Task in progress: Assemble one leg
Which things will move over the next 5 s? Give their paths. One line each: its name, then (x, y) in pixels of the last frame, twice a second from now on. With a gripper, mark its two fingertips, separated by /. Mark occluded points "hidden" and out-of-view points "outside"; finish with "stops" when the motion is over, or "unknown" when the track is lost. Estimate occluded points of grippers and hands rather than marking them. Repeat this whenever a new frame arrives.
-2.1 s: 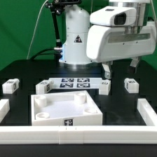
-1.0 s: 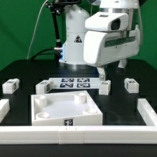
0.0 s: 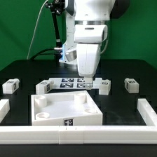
white square tabletop: (66, 108) (66, 108) (66, 108) (66, 108) (66, 108) (65, 109) (63, 110) (68, 111) (94, 112) (108, 113) (112, 113)
gripper: (90, 87)/(93, 80) (81, 90)/(81, 83) (73, 93)/(72, 85) (68, 99)/(66, 90) (63, 103)/(61, 94) (63, 100)/(63, 97) (63, 99)/(63, 98) (66, 99)/(66, 98) (96, 101)/(96, 101) (111, 102)/(111, 101) (110, 104)/(109, 100)

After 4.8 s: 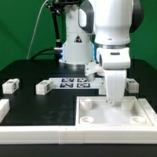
gripper: (110, 103)/(109, 101) (111, 107)/(108, 97) (111, 107)/(108, 97) (111, 87)/(111, 79) (111, 83)/(113, 76) (109, 80)/(123, 75) (120, 78)/(140, 76) (122, 78)/(142, 76) (120, 77)/(139, 76) (119, 78)/(138, 77) (120, 82)/(138, 81)

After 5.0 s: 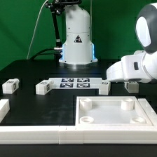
white table leg with tags: (132, 85) (131, 85) (129, 86) (128, 86) (126, 73) (128, 71) (129, 68) (130, 68) (131, 72) (137, 78) (138, 78)
gripper: (120, 82)/(138, 81) (119, 86)/(137, 86) (123, 86)/(133, 86) (124, 86)/(132, 86) (122, 73)/(130, 72) (124, 72)/(133, 71) (123, 68)/(132, 67) (126, 68)/(135, 67) (121, 73)/(130, 72) (130, 78)/(140, 77) (133, 77)/(144, 76)

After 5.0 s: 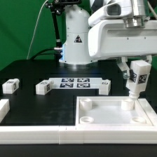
white square tabletop: (112, 113) (112, 113) (112, 113) (110, 112) (106, 112) stops
white table leg with tags: (138, 78) (135, 87) (142, 100) (140, 103) (134, 105) (132, 104) (132, 104) (132, 104) (132, 104) (132, 104) (134, 104)
gripper: (133, 77)/(144, 76) (129, 87)/(140, 86) (135, 99)/(145, 97) (134, 102)/(145, 101) (127, 104)/(138, 103) (120, 105)/(144, 102) (120, 105)/(144, 102) (120, 95)/(145, 92) (120, 97)/(144, 92) (121, 98)/(145, 91) (128, 96)/(139, 93)

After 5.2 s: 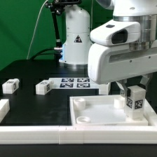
white square tabletop: (106, 112) (107, 112) (111, 112) (113, 112) stops
white table leg with tags: (135, 104) (136, 105) (139, 105) (140, 105) stops
gripper: (128, 96)/(139, 93) (128, 95)/(142, 94) (134, 95)/(148, 96) (136, 94)/(148, 97) (129, 94)/outside (127, 97)/(156, 94) (130, 99)/(153, 93) (135, 97)/(146, 95) (134, 97)/(147, 96) (134, 96)/(147, 97) (134, 95)/(147, 98)

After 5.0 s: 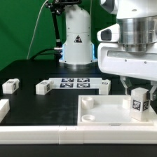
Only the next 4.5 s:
gripper: (134, 95)/(147, 98) (128, 95)/outside (130, 97)/outside (130, 99)/(153, 93) (137, 97)/(147, 95) (134, 97)/(147, 96) (133, 96)/(146, 98) (134, 95)/(147, 99) (127, 95)/outside (129, 98)/outside

